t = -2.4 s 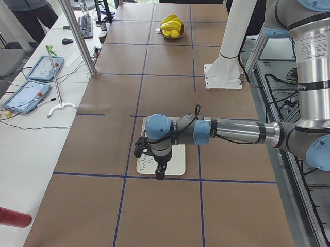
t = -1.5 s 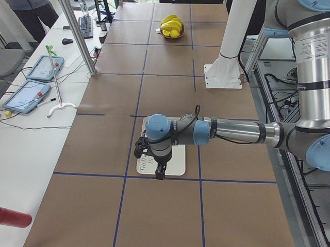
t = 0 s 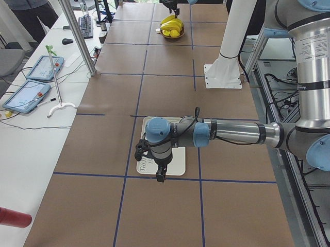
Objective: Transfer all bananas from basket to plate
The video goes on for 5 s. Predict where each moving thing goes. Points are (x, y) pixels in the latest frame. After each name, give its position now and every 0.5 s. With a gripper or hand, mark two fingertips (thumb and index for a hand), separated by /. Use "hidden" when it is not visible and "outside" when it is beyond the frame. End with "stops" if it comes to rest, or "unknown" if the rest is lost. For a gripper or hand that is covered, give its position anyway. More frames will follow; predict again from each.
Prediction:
yellow banana: (169, 19) (168, 19) (167, 19) (165, 14) (162, 10) (159, 8) (155, 13) (156, 24) (158, 35) (162, 45) (165, 52)
human hand on the left: outside outside outside outside outside (22, 27)/(23, 30) (24, 33)/(26, 36) (27, 45)/(29, 47) (29, 55)/(30, 57) (22, 55)/(23, 57) (19, 54)/(20, 58)
human hand on the right: outside outside outside outside outside (54, 13)/(57, 15) (39, 20)/(43, 21) outside outside outside outside
robot's left gripper: (163, 179)/(168, 161) (163, 179)/(168, 161) (164, 179)/(168, 161) (163, 178)/(168, 160) (163, 178)/(167, 160) (157, 172)/(163, 154) (139, 152)/(147, 136) (141, 133)/(148, 117) (146, 115)/(150, 100) (149, 89)/(150, 74) (156, 72)/(156, 58)
robot's right gripper: (177, 19)/(172, 15) (175, 20)/(172, 17) (175, 20)/(172, 18) (173, 18)/(171, 16) (171, 10)/(169, 8) (167, 8)/(165, 7) (163, 15)/(162, 14) (163, 24)/(162, 24) (166, 37)/(165, 37) (170, 49)/(169, 49) (173, 56)/(172, 57)

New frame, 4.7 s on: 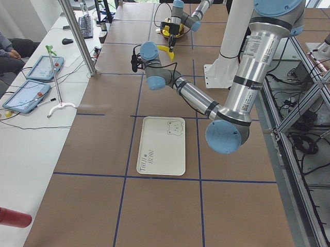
yellow banana: (164, 50) (165, 52) (166, 55) (167, 56) (167, 56) (167, 56) (166, 60) (160, 82) (157, 106) (157, 129) (158, 152)
human hand on the left: (19, 55)/(20, 58) (19, 54)/(21, 57) (20, 54)/(21, 57) (23, 54)/(24, 57) (28, 54)/(29, 57) (29, 54)/(30, 57) (30, 53)/(32, 56) (31, 52)/(32, 56) (29, 53)/(31, 57) (26, 56)/(27, 59) (23, 58)/(24, 61)
robot's left gripper: (153, 79)/(153, 65) (159, 67)/(159, 54) (162, 64)/(162, 50) (164, 64)/(163, 51) (164, 62)/(164, 54) (164, 60)/(164, 55) (163, 63)/(163, 58) (155, 82)/(154, 77) (152, 109)/(150, 105) (154, 140)/(151, 136) (153, 156)/(151, 151)
robot's right gripper: (172, 53)/(170, 54) (174, 58)/(173, 58) (175, 62)/(174, 62) (176, 63)/(176, 64) (177, 63)/(176, 64) (177, 62)/(176, 63) (177, 59)/(175, 60) (173, 54)/(172, 54) (170, 46)/(170, 43) (168, 38)/(167, 34) (167, 30)/(165, 26)

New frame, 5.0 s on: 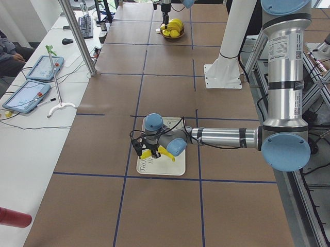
human hand on the left: (23, 58)/(24, 61) (26, 55)/(28, 59) (30, 53)/(31, 56) (29, 54)/(30, 56) (24, 57)/(25, 60) (23, 58)/(24, 61) (25, 56)/(26, 59) (29, 54)/(30, 57) stops
robot's left gripper: (153, 156)/(151, 152) (151, 168)/(147, 154) (147, 160)/(143, 145) (147, 154)/(144, 139) (148, 154)/(145, 139) (148, 154)/(145, 139) (148, 155)/(145, 140) (148, 155)/(145, 140) (148, 155)/(144, 140) (147, 153)/(144, 138) (146, 141)/(146, 126)
robot's right gripper: (167, 30)/(165, 25) (168, 29)/(166, 24) (171, 24)/(169, 19) (172, 23)/(171, 18) (175, 28)/(173, 23) (177, 29)/(175, 24) (176, 30)/(175, 26) (177, 31)/(176, 28) (176, 30)/(176, 28) (176, 26)/(175, 23) (173, 27)/(172, 25)

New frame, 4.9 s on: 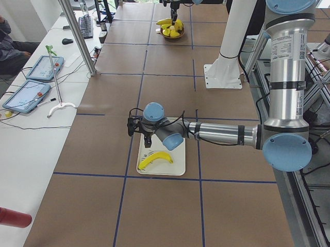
yellow banana: (168, 23) (169, 32) (170, 42) (172, 51) (174, 58) (173, 62) (173, 62) (173, 62) (173, 62) (168, 71) (162, 80)
robot's left gripper: (146, 145)/(145, 130) (147, 127)/(148, 112) (150, 110)/(151, 95) (155, 89)/(154, 75) (161, 73)/(159, 59) (164, 67)/(163, 54) (168, 67)/(167, 55) (168, 64)/(168, 58) (168, 64)/(168, 59) (166, 68)/(166, 63) (155, 83)/(154, 79)
robot's right gripper: (174, 26)/(173, 24) (172, 32)/(171, 31) (174, 44)/(173, 43) (179, 56)/(178, 56) (181, 62)/(179, 62) (179, 67)/(178, 67) (179, 67)/(178, 67) (179, 67)/(178, 67) (180, 65)/(178, 66) (178, 62)/(176, 62) (176, 51)/(175, 50)

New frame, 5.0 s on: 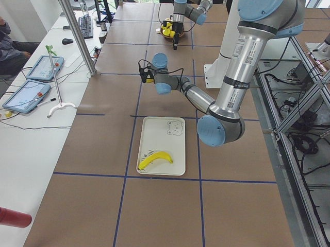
yellow banana: (161, 81) (158, 107) (155, 128) (154, 144) (154, 148) (154, 151) stops
human hand on the right: (4, 21)/(1, 18) (3, 21)/(1, 18) (3, 21)/(1, 19) (3, 22)/(1, 20) outside outside outside (3, 19)/(1, 17) (3, 16)/(1, 13) stops
robot's left gripper: (155, 84)/(153, 80) (152, 112)/(150, 108) (152, 137)/(148, 134) (147, 151)/(144, 147) (148, 154)/(142, 147) (151, 143)/(142, 131) (152, 130)/(144, 118) (155, 127)/(147, 115) stops
robot's right gripper: (176, 51)/(175, 50) (171, 48)/(170, 45) (169, 44)/(167, 39) (168, 42)/(166, 38) (168, 42)/(166, 38) (168, 39)/(166, 34) (174, 30)/(171, 26) (177, 26)/(174, 21) stops

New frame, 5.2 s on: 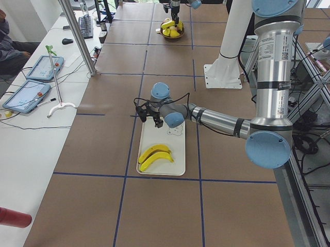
yellow banana: (172, 24) (172, 25) (172, 24) (172, 22) (171, 23) (170, 29) (169, 35) (173, 45) (174, 48) stops
robot's left gripper: (156, 126)/(149, 114) (156, 126)/(149, 114) (156, 126)/(149, 114) (156, 124)/(149, 112) (153, 107)/(149, 94) (155, 85)/(153, 71) (157, 70)/(156, 57) (160, 62)/(160, 48) (164, 57)/(164, 43) (166, 58)/(165, 46) (167, 57)/(167, 46)
robot's right gripper: (177, 28)/(174, 24) (176, 29)/(174, 26) (176, 28)/(174, 26) (175, 25)/(174, 23) (173, 24)/(172, 22) (169, 30)/(168, 29) (171, 38)/(170, 37) (176, 48)/(175, 48) (178, 56)/(177, 56) stops

